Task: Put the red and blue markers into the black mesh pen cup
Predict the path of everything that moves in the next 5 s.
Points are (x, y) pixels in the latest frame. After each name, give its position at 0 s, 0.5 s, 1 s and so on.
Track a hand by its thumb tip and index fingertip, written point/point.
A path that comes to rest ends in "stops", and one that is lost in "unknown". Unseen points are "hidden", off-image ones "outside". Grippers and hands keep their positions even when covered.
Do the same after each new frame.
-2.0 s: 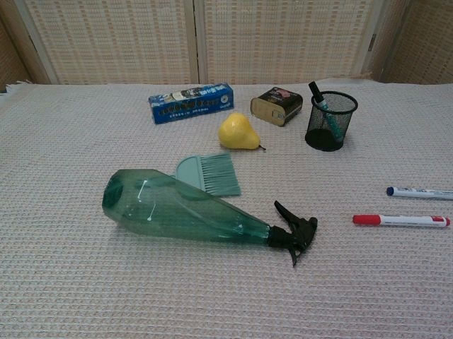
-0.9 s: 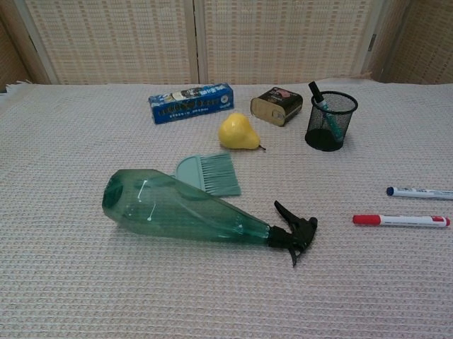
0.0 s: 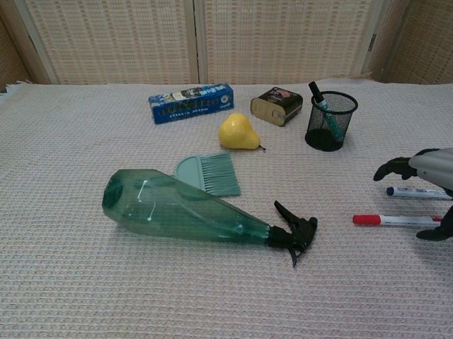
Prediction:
red-capped white marker: (401, 220) (401, 220) (401, 220) (401, 220) (399, 219) (400, 218) (395, 201) (383, 165) (366, 57) (367, 16) (352, 51)
five-fingered robot hand: (418, 235)/(376, 179) (391, 232)/(372, 203) (382, 230)/(373, 207) (375, 228)/(374, 210) (371, 226)/(374, 210) (369, 224)/(370, 207) (365, 206)/(372, 189) (356, 169)/(365, 152) (347, 45)/(357, 25) (357, 0)/(364, 0) (341, 35)/(345, 29)

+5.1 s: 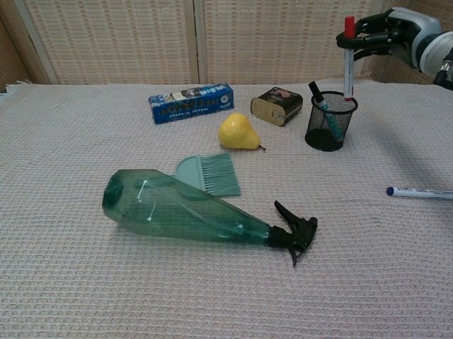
red-capped white marker: (349, 59) (340, 77) (333, 94) (323, 105) (320, 107) stops
five-fingered robot hand: (338, 42)/(341, 35) (328, 61)/(332, 54) (327, 74)/(328, 66) (335, 60)/(328, 48) (390, 62)/(386, 51) (441, 123)/(438, 110) (452, 180)/(446, 162) (431, 191)/(414, 174) (408, 196)/(393, 181) (399, 196)/(391, 185) (397, 196)/(391, 184)

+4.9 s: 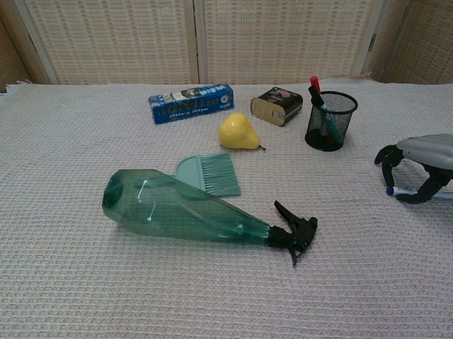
blue-capped white marker: (430, 194) (427, 182) (391, 118) (347, 74) (326, 64) (331, 82) (330, 90) (321, 110) stops
five-fingered robot hand: (397, 197)/(391, 185) (394, 184)/(390, 172) (368, 107)/(367, 94) (338, 49)/(339, 40) (324, 34)/(325, 28) (326, 54)/(327, 46) (324, 64)/(321, 53) (325, 59)/(324, 44) (378, 72)/(367, 47) outside outside

